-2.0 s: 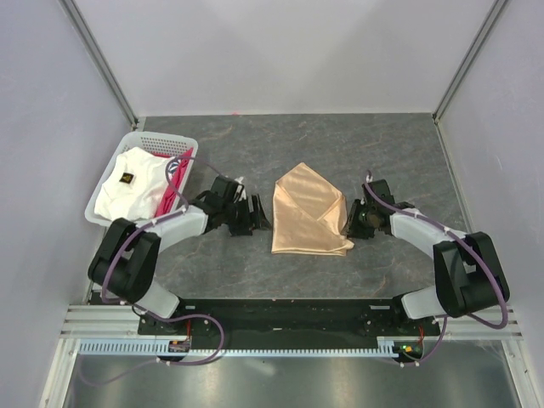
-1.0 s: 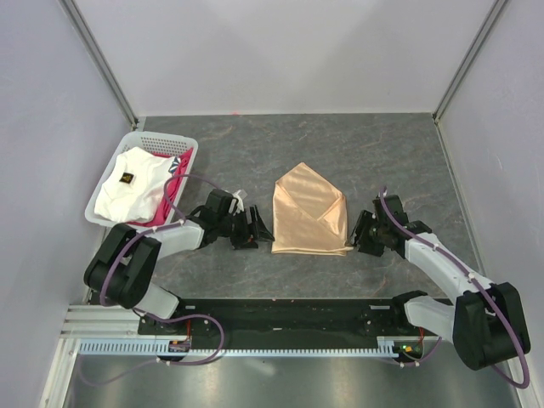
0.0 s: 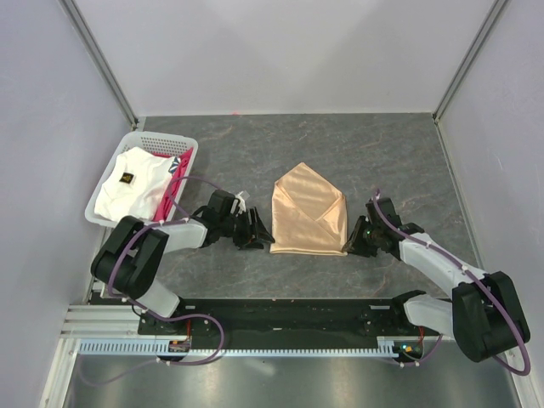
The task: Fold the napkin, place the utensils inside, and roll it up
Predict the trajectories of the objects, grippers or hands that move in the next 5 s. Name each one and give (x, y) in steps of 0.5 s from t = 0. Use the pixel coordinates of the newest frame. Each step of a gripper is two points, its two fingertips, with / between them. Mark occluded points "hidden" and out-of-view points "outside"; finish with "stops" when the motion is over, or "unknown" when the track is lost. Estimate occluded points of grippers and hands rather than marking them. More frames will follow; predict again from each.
robot's left gripper: (263, 246)/(274, 241) (269, 247)/(277, 243) (274, 250)/(279, 247) (277, 249)/(277, 249) (279, 246)/(279, 246) (278, 245)/(278, 245) (277, 245)/(277, 245) (275, 244)/(275, 244) (271, 246)/(276, 241) (257, 244)/(271, 233) (244, 241)/(260, 234)
robot's right gripper: (343, 248)/(346, 250) (342, 248)/(345, 250) (342, 248)/(345, 250) (339, 241)/(355, 246) (300, 247)/(319, 237) (275, 258)/(292, 243) (280, 254)/(295, 241) (286, 250)/(296, 242) (290, 246)/(293, 243) (286, 242)/(287, 241) (277, 246)/(277, 245)

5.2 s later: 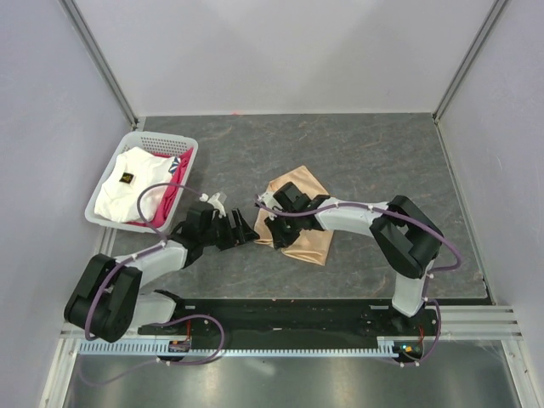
robot's left gripper: (242, 241)/(258, 236) (243, 237)/(259, 236) (251, 245)/(264, 244) (247, 238)/(262, 237) (248, 232)/(262, 232) (252, 231)/(261, 231) (250, 235)/(264, 236) (248, 240)/(264, 241) (249, 237)/(265, 239) (251, 239)/(266, 240) (254, 241)/(266, 242)

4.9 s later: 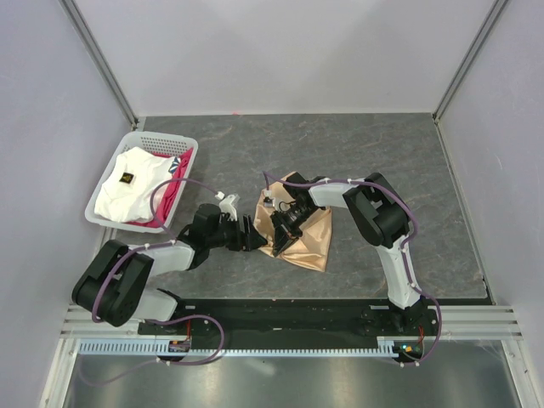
peach satin napkin: (294, 224) (294, 224) (296, 224) (295, 223) (296, 226) (296, 228) (296, 229) (294, 233) stops
robot's left gripper: (253, 240)/(267, 241) (258, 240)/(263, 241) (260, 239)/(260, 239) (261, 238)/(261, 238) (260, 241)/(260, 241) (260, 243)/(260, 243) (252, 242)/(263, 238) (237, 242)/(255, 236) (243, 243)/(260, 239) (250, 246)/(261, 244) (256, 247)/(256, 247)
robot's right gripper: (276, 255)/(276, 255) (276, 255)/(276, 255) (275, 253)/(278, 253) (293, 244)/(306, 234) (279, 255)/(292, 238) (278, 265)/(286, 253) (277, 258)/(277, 258) (273, 261)/(273, 261) stops

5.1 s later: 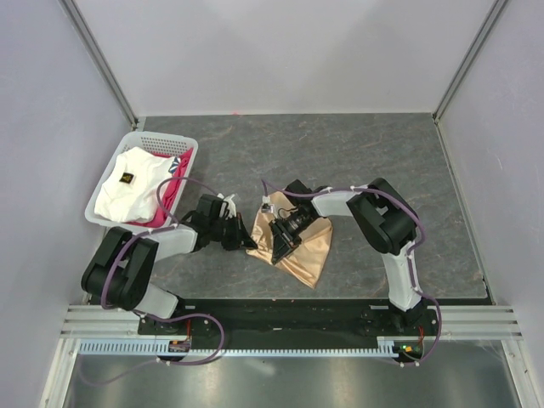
robot's right gripper: (274, 262)/(275, 261) (278, 250)/(289, 238) (274, 267)/(284, 251) (282, 279)/(293, 263) (295, 283)/(301, 276) (295, 282)/(296, 281) (293, 281)/(295, 281) (282, 262)/(294, 253) (282, 298)/(293, 287) (287, 291)/(299, 280) (290, 286)/(302, 275)

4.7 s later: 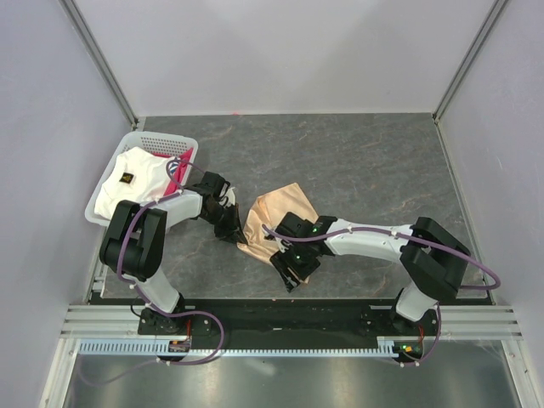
peach satin napkin: (283, 231) (284, 231) (284, 231) (284, 231) (284, 232) (285, 234) (287, 239) (290, 245) stops
robot's left gripper: (246, 244)/(246, 244) (246, 244)/(246, 244) (246, 244)/(246, 244) (246, 244)/(246, 244) (247, 244)/(247, 244) (247, 245)/(247, 245) (230, 235)/(245, 231) (234, 238)/(248, 234) (242, 243)/(255, 240) (252, 245)/(253, 245) (252, 245)/(252, 245)
robot's right gripper: (289, 290)/(301, 279) (293, 285)/(305, 275) (291, 279)/(303, 268) (260, 258)/(270, 243) (256, 260)/(264, 245) (262, 255)/(264, 252) (260, 262)/(262, 260) (265, 266)/(265, 265) (264, 266)/(265, 266) (265, 266)/(266, 266) (266, 246)/(275, 238)

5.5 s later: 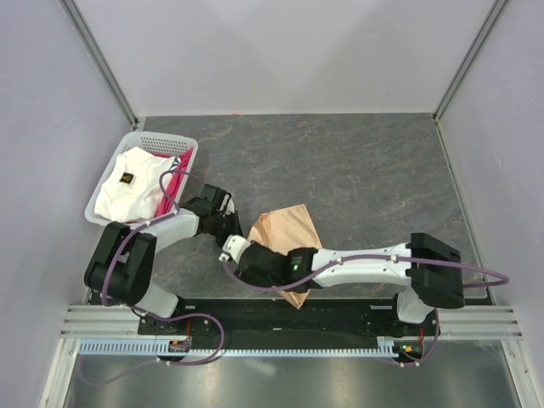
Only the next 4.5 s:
robot's left gripper: (248, 249)/(248, 249) (248, 250)/(248, 250) (247, 250)/(247, 250) (229, 242)/(247, 236) (225, 245)/(242, 238) (233, 248)/(247, 243) (239, 250)/(251, 245) (236, 252)/(245, 249) (236, 250)/(251, 246) (239, 247)/(254, 245)
robot's right gripper: (255, 277)/(263, 261) (261, 281)/(265, 271) (261, 277)/(264, 270) (262, 272)/(262, 271) (264, 278)/(265, 277) (266, 276)/(267, 275) (267, 275)/(267, 275) (267, 272)/(267, 272) (268, 268)/(269, 268) (268, 266)/(268, 266)

